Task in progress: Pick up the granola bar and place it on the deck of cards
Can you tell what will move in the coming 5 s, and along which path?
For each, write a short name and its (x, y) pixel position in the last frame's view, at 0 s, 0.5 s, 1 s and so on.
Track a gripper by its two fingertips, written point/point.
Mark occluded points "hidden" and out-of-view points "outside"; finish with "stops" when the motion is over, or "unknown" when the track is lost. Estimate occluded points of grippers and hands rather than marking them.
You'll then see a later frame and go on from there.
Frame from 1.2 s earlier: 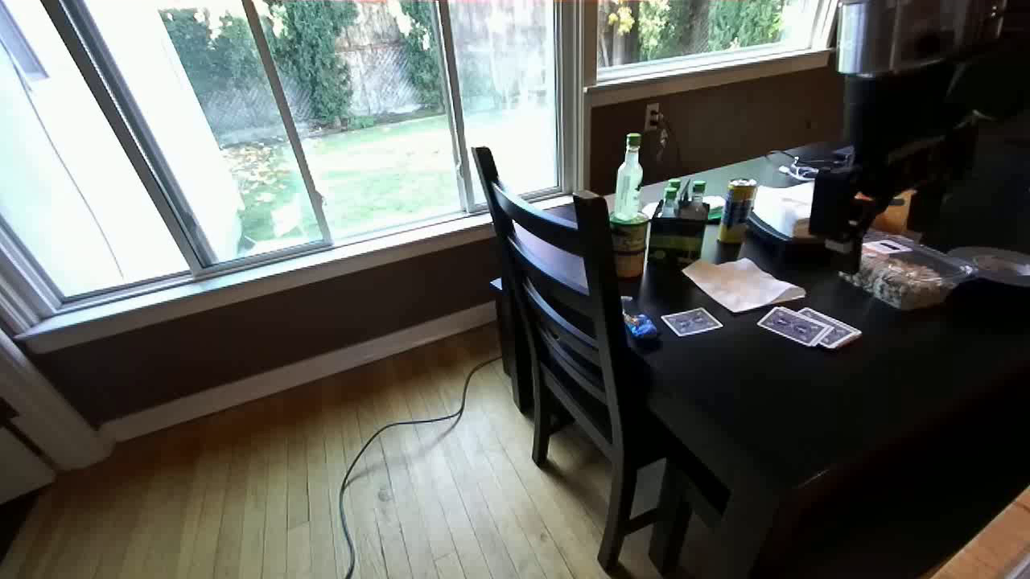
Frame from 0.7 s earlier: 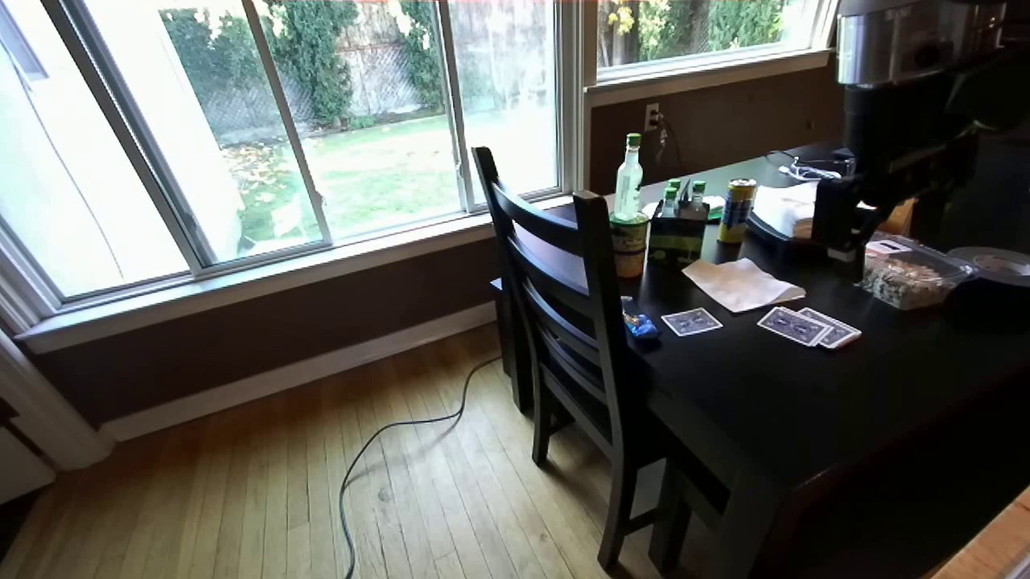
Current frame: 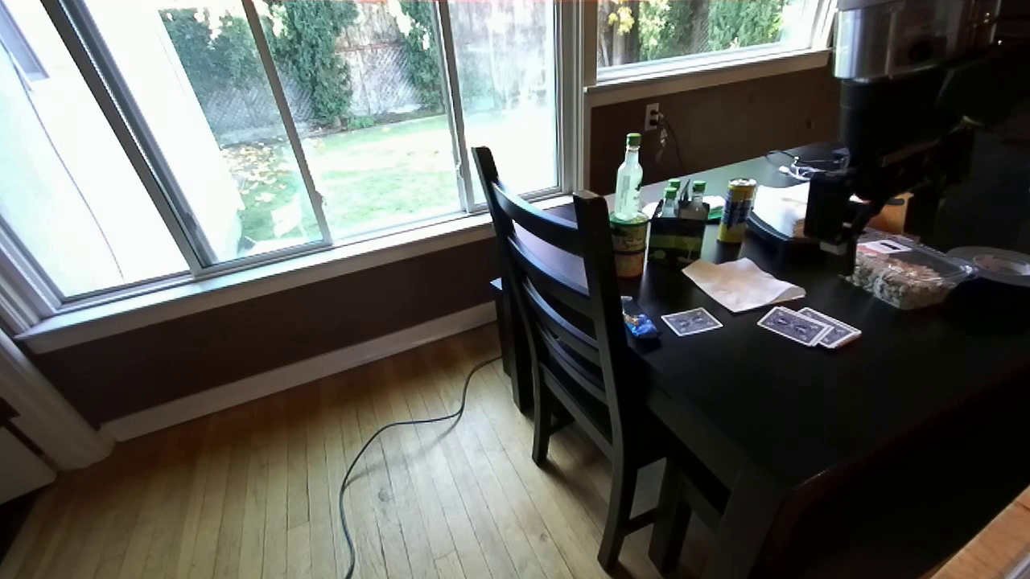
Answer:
gripper: (915, 231)/(843, 266) (837, 237)/(768, 259) (759, 277)/(710, 308) (761, 295)/(716, 326) (748, 289)/(721, 331) (713, 288)/(709, 339) (659, 276)/(665, 327) (653, 297)/(660, 346) (641, 297)/(649, 345) (637, 310)/(643, 339) (639, 333)/(640, 337)

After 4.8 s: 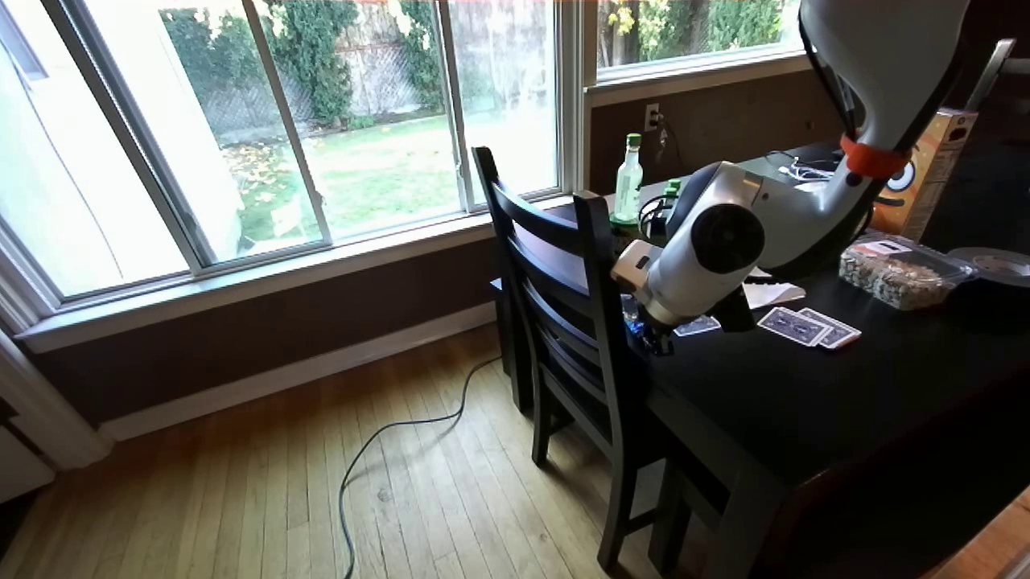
blue granola bar: (637, 320) (638, 321) (642, 309) hidden hidden hidden hidden hidden hidden hidden (835, 310)
gripper: (638, 325)/(641, 339) (640, 334)/(640, 335) (645, 310)/(645, 310) (672, 277)/(672, 278) (719, 226)/(718, 226) (806, 219)/(806, 219) (841, 235)/(840, 235) (828, 261)/(828, 261) (817, 276)/(817, 277) (803, 269)/(797, 293) (750, 251)/(729, 298)

